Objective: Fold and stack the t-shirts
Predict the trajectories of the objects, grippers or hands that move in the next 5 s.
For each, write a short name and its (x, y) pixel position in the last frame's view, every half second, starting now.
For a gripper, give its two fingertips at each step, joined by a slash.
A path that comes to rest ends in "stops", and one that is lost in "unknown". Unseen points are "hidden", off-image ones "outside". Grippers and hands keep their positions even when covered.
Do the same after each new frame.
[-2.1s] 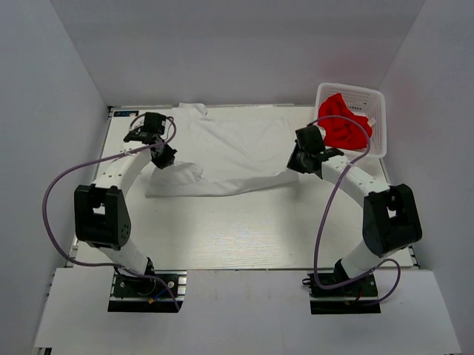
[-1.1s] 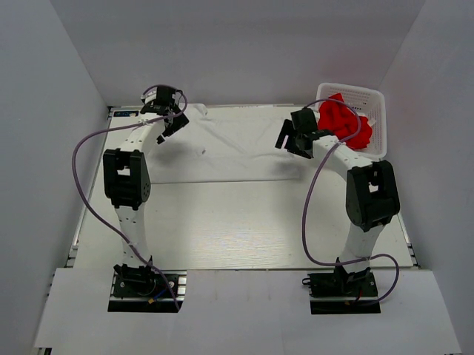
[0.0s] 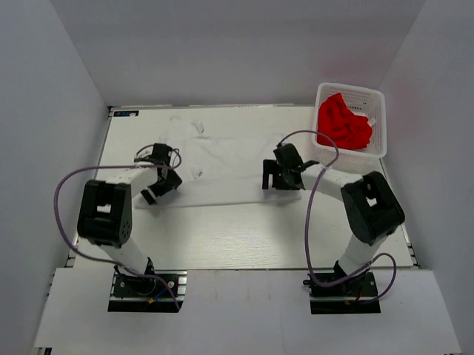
white t-shirt: (216, 170) (217, 184) (217, 184) (217, 184) (217, 184) (217, 184) (217, 184) (217, 185) (221, 195) stops
robot's left gripper: (155, 202)/(174, 189) (150, 176)/(169, 161) (164, 119)/(184, 111) (166, 119)/(185, 113) (174, 127)/(180, 125) (177, 127)/(177, 127) (174, 132)/(174, 132) (166, 144)/(166, 144) (159, 174)/(159, 174) (160, 203)/(160, 203) (151, 210)/(170, 194)
robot's right gripper: (264, 186)/(285, 187) (264, 176)/(286, 176) (269, 138)/(291, 139) (276, 138)/(297, 138) (276, 138)/(296, 139) (276, 143)/(289, 144) (283, 144)/(283, 144) (286, 147)/(286, 147) (294, 155)/(294, 155) (295, 168)/(295, 168) (289, 163)/(311, 168)

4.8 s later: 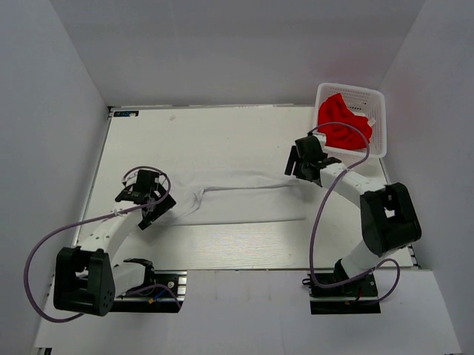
white t-shirt: (221, 198) (221, 198) (216, 190) (211, 177) (216, 175) (220, 174) (220, 174) (220, 174) (221, 172) (223, 161) (222, 153)
robot's left gripper: (151, 222)/(170, 207) (161, 194)/(179, 179) (170, 170)/(188, 158) (214, 123)/(230, 116) (226, 119)/(241, 113) (195, 97)/(215, 90) (175, 204)/(195, 194) (182, 238)/(194, 231) (194, 235)/(194, 235) (202, 198)/(202, 198) (202, 156)/(202, 156)
robot's right gripper: (291, 170)/(310, 175) (271, 167)/(292, 169) (259, 199)/(279, 197) (226, 250)/(236, 233) (226, 252)/(233, 232) (224, 241)/(232, 219) (234, 243)/(249, 228) (237, 240)/(250, 232) (246, 233)/(246, 233) (242, 201)/(242, 201) (246, 166)/(246, 166)

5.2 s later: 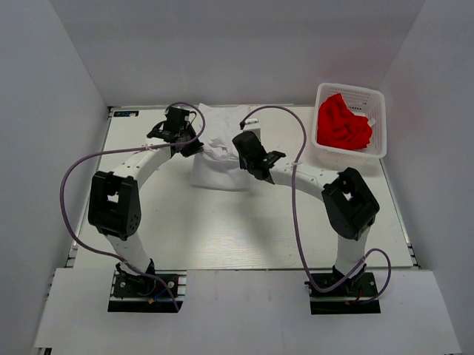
white t-shirt: (222, 150) (222, 146) (222, 146) (222, 146) (223, 147) (226, 158) (227, 179) (228, 183) (227, 180) (227, 176) (227, 164)
robot's left gripper: (201, 149)/(201, 149) (198, 143)/(206, 138) (184, 148)/(202, 137) (188, 183)/(204, 175) (198, 178)/(198, 178) (194, 193)/(194, 193) (190, 195)/(190, 195) (190, 183)/(190, 183) (194, 164)/(194, 164) (203, 149)/(203, 149) (195, 147)/(212, 136)
robot's right gripper: (247, 157)/(247, 157) (245, 144)/(245, 144) (240, 152)/(261, 149) (241, 182)/(258, 181) (245, 179)/(246, 179) (248, 189)/(248, 189) (255, 201)/(255, 201) (257, 195)/(257, 195) (257, 183)/(257, 183) (260, 165)/(260, 165) (259, 152)/(274, 154)

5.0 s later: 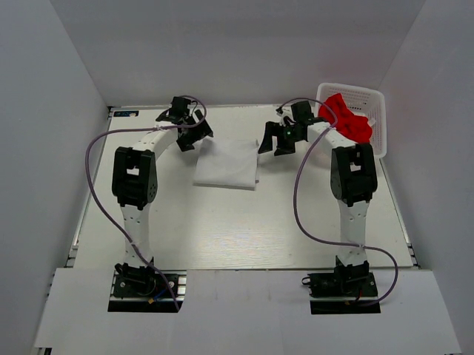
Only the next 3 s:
white t-shirt: (227, 164) (227, 164) (222, 163) (194, 154) (154, 140) (146, 137) (146, 137)
robot's left gripper: (195, 147)/(212, 136) (192, 156)/(209, 149) (206, 160)/(206, 160) (170, 146)/(170, 146) (128, 131)/(128, 131) (104, 126)/(125, 123) (141, 144)/(162, 136)
robot's right gripper: (259, 152)/(274, 154) (258, 156)/(275, 155) (272, 162)/(291, 159) (271, 159)/(290, 157) (263, 152)/(280, 149) (260, 145)/(277, 143) (268, 154)/(286, 153)

